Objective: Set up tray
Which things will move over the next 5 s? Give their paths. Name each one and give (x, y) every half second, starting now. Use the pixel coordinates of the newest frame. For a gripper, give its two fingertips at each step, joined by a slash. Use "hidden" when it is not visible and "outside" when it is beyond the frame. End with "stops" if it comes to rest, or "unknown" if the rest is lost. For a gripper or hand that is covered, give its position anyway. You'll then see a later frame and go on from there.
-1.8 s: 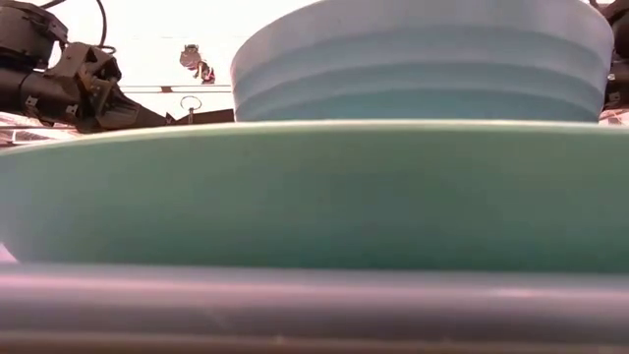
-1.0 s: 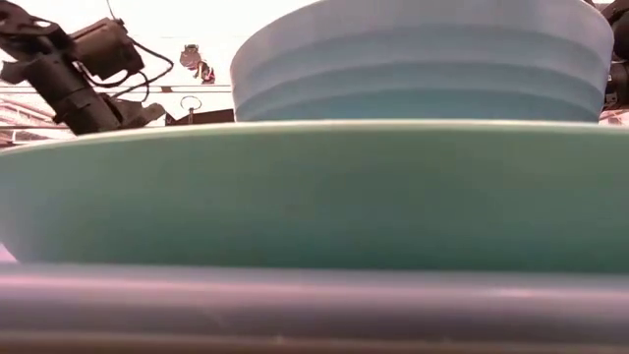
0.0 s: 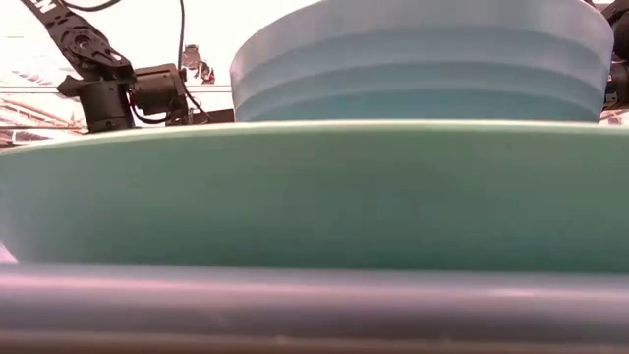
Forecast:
robot's left gripper: (136, 230)/(153, 227) (180, 219)/(195, 211) (186, 230)/(199, 218) (184, 233)/(190, 229) (178, 237)/(196, 223) (182, 236)/(207, 214) (193, 232)/(206, 222) (199, 228)/(200, 228) (203, 157)/(203, 157) (88, 179)/(88, 179) outside

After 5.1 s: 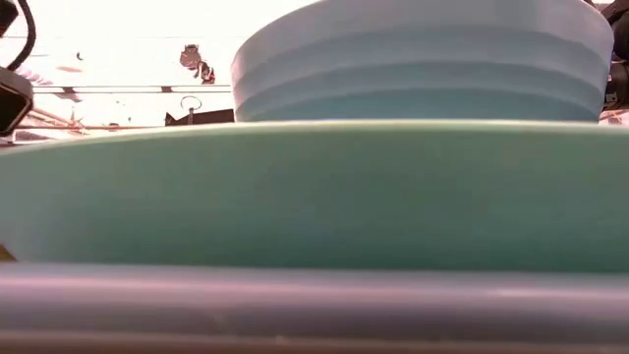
robot's left gripper: outside outside outside outside outside outside outside outside outside (48, 165)/(50, 164) (26, 205)/(28, 204)

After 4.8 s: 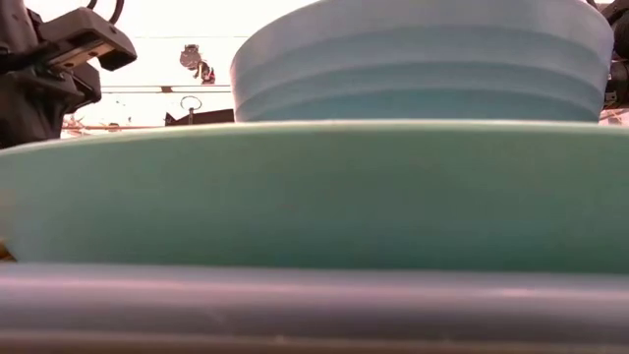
robot's left gripper: (45, 186)/(47, 185) outside outside outside/(17, 208) (57, 150)/(80, 144) (94, 176)/(113, 174) (229, 172)/(241, 160) (268, 192)/(281, 182) (273, 220)/(287, 215) (256, 225)/(271, 223) (258, 226)/(259, 226)

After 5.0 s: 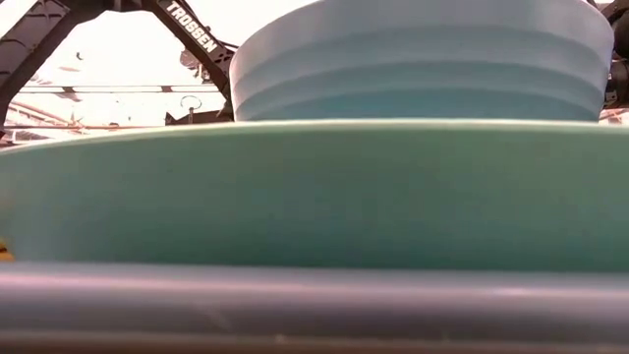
robot's left gripper: (259, 225)/(259, 225) (272, 156)/(273, 156) (180, 114)/(181, 114) (56, 191)/(58, 190) (10, 230)/(13, 229) (5, 234)/(7, 233) outside/(9, 231) (34, 193)/(64, 173) (57, 139)/(80, 135) (93, 174)/(111, 172) (108, 208)/(124, 208)

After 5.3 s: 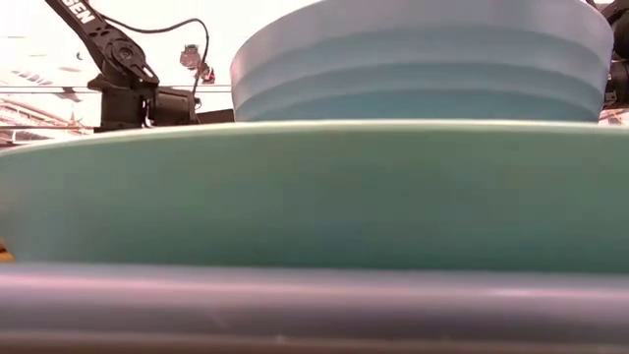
robot's left gripper: (108, 222)/(124, 223) (116, 216)/(131, 217) (107, 215)/(122, 217) (99, 213)/(114, 216) (97, 223)/(113, 225) (108, 221)/(114, 222) (145, 155)/(152, 150) (108, 163)/(120, 150) outside/(21, 199) outside outside

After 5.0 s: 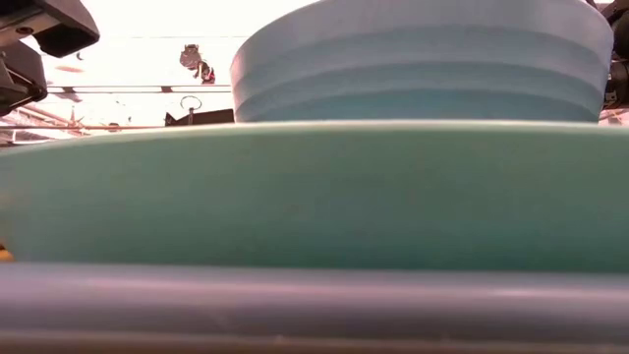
robot's left gripper: outside outside/(22, 213) (25, 189)/(83, 151) (169, 19)/outside (218, 53)/(223, 40) (192, 92)/(193, 79) (187, 128)/(190, 117) (174, 122)/(176, 110) (164, 130)/(166, 118) (164, 135)/(166, 125) (164, 135)/(166, 125)

